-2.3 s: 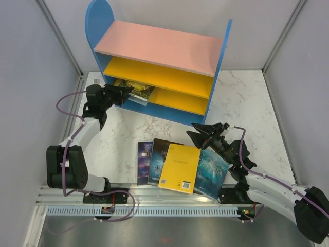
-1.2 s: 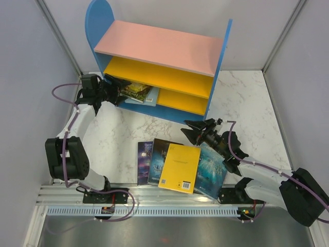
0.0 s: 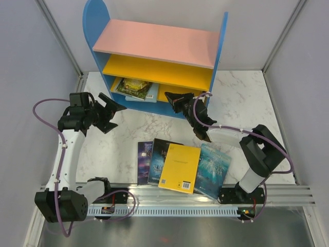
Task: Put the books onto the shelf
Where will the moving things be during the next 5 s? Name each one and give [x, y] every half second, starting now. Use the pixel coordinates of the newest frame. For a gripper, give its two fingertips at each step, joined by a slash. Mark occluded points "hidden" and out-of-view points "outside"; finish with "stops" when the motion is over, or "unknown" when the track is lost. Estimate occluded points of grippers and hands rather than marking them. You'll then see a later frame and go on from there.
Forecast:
blue, pink and yellow shelf: [156, 68] [155, 63] [156, 64] [157, 64] [156, 62] [156, 57] [154, 53] stops
green forest-cover book: [136, 81] [135, 76] [134, 76] [134, 76] [133, 75] [130, 70] [128, 65] [126, 63] stops
pale blue book: [143, 85] [143, 80] [142, 81] [141, 81] [140, 79] [136, 74] [130, 70] [128, 68] stops
robot's left gripper: [117, 124]/[125, 108] [120, 131]/[129, 116] [118, 137]/[127, 121] [117, 143]/[128, 128] [115, 143]/[126, 128] [114, 147]/[126, 132] [114, 149]/[127, 135] [113, 152]/[126, 138] [113, 156]/[125, 141] stops
robot's right gripper: [166, 93]/[166, 93] [169, 79]/[169, 79] [157, 109]/[157, 109] [161, 95]/[161, 95] [162, 83]/[162, 83] [155, 69]/[155, 69] [147, 66]/[147, 66] [142, 71]/[142, 76] [166, 82]/[168, 91] [174, 55]/[175, 65] [177, 51]/[178, 61]

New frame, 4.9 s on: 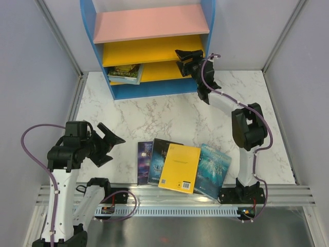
blue, pink and yellow shelf: [152, 52] [152, 52] [155, 57] [164, 66] [177, 76] [182, 81] stops
green forest-cover book: [126, 62] [126, 62] [129, 67] [135, 75] [145, 86] [149, 91] stops
pale blue book: [128, 67] [128, 67] [130, 72] [137, 80] [146, 91] [150, 96] stops
yellow book: [180, 168] [180, 168] [180, 168] [180, 168] [180, 168] [180, 168] [180, 168] [180, 168] [179, 168] [180, 166] [179, 143]
robot's left gripper: [113, 156]/[124, 141] [113, 155]/[124, 139] [112, 154]/[123, 138] [113, 152]/[124, 137] [117, 155]/[127, 140] [125, 156]/[136, 143] [149, 160]/[164, 153] [161, 164]/[175, 158] [164, 164]/[177, 157] [162, 163]/[175, 156] [147, 154]/[156, 145]
robot's right gripper: [177, 51]/[178, 61] [178, 48]/[179, 56] [181, 53]/[181, 54] [199, 74]/[199, 77] [211, 88]/[210, 95] [206, 100]/[215, 113] [195, 150]/[203, 160] [193, 153]/[199, 163] [187, 159]/[191, 166] [187, 166]/[187, 166] [186, 143]/[186, 144]

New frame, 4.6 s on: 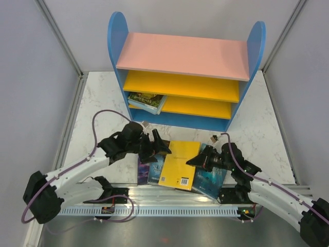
yellow book: [180, 165] [178, 136] [178, 132] [175, 130] [170, 129] [164, 119] [157, 110] [152, 100] [151, 94] [149, 91] [147, 91]
robot's left gripper: [158, 160]/[170, 152] [146, 154]/[155, 146] [148, 150]/[153, 139] [153, 142]/[156, 134] [156, 133]/[156, 132] [144, 120]/[144, 119] [141, 111]/[141, 110] [140, 103]/[141, 102] [140, 99]/[140, 98] [139, 100]/[140, 96] [133, 108]/[135, 98]
robot's right gripper: [187, 163]/[187, 164] [186, 137]/[186, 138] [186, 133]/[186, 134] [185, 133]/[184, 134] [177, 130]/[177, 131] [163, 111]/[163, 113] [154, 110]/[154, 115] [158, 115]/[158, 121] [154, 111]/[153, 116] [149, 110]/[148, 113] [146, 107]/[145, 109]

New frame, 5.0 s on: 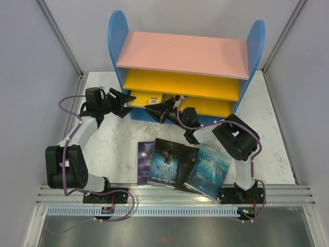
dark blue Wuthering Heights book: [166, 163] [166, 163] [166, 163] [166, 163] [166, 163] [166, 162] [164, 155] [149, 133] [152, 137] [154, 141] [159, 143]
robot's left gripper: [133, 108]/[135, 98] [128, 115]/[131, 105] [124, 128]/[130, 117] [128, 146]/[134, 135] [146, 167]/[155, 160] [159, 173]/[165, 169] [157, 162]/[159, 161] [147, 142]/[149, 140] [149, 150]/[150, 148] [150, 152]/[151, 150] [155, 155]/[156, 152]
robot's right gripper: [146, 106]/[145, 109] [144, 103]/[143, 105] [145, 103]/[144, 106] [158, 129]/[159, 133] [177, 161]/[183, 164] [179, 163]/[185, 166] [178, 157]/[184, 161] [174, 150]/[182, 156] [179, 152]/[183, 161] [180, 148]/[181, 157] [178, 148]/[179, 158]

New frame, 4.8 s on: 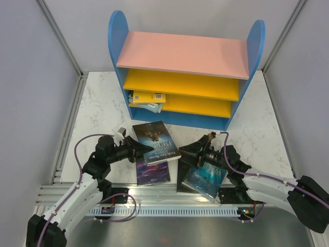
dark blue Wuthering Heights book: [156, 143] [163, 143] [169, 142] [171, 140] [180, 137] [191, 129] [201, 120] [210, 113] [212, 111] [206, 106] [206, 103]
robot's left gripper: [153, 151]/[153, 148] [162, 154]/[162, 152] [165, 150]/[165, 148] [166, 149]/[167, 147] [164, 158]/[168, 151] [161, 162]/[165, 154] [156, 166]/[160, 159] [154, 169]/[158, 162] [155, 169]/[160, 162] [157, 168]/[162, 162] [153, 161]/[158, 156]
robot's right gripper: [179, 149]/[181, 158] [174, 149]/[174, 155] [178, 148]/[177, 153] [178, 149]/[178, 151] [190, 149]/[191, 150] [198, 141]/[199, 143] [214, 120]/[214, 122] [223, 120]/[222, 122] [225, 122]/[225, 124] [213, 115]/[213, 117] [214, 112]/[213, 115]

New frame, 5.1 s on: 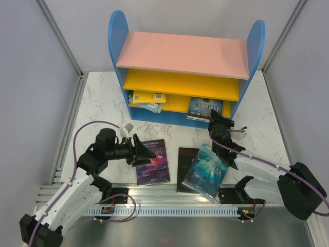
dark blue Wuthering Heights book: [206, 102] [207, 104] [206, 104] [204, 107] [204, 107] [204, 106] [204, 100] [202, 98] [198, 98] stops
robot's left gripper: [151, 161]/[156, 156] [148, 162]/[153, 157] [149, 161]/[153, 156] [146, 161]/[152, 156] [145, 161]/[151, 155] [145, 159]/[151, 153] [144, 159]/[150, 153] [138, 161]/[145, 155] [125, 168]/[136, 160] [128, 167]/[138, 158] [148, 163]/[155, 155]
robot's right gripper: [214, 111]/[213, 114] [219, 112]/[216, 125] [221, 105]/[217, 119] [218, 118]/[220, 130] [206, 134]/[207, 137] [199, 130]/[200, 133] [196, 124]/[197, 126] [188, 122]/[192, 128] [166, 147]/[176, 151] [163, 152]/[173, 155] [155, 150]/[165, 153]

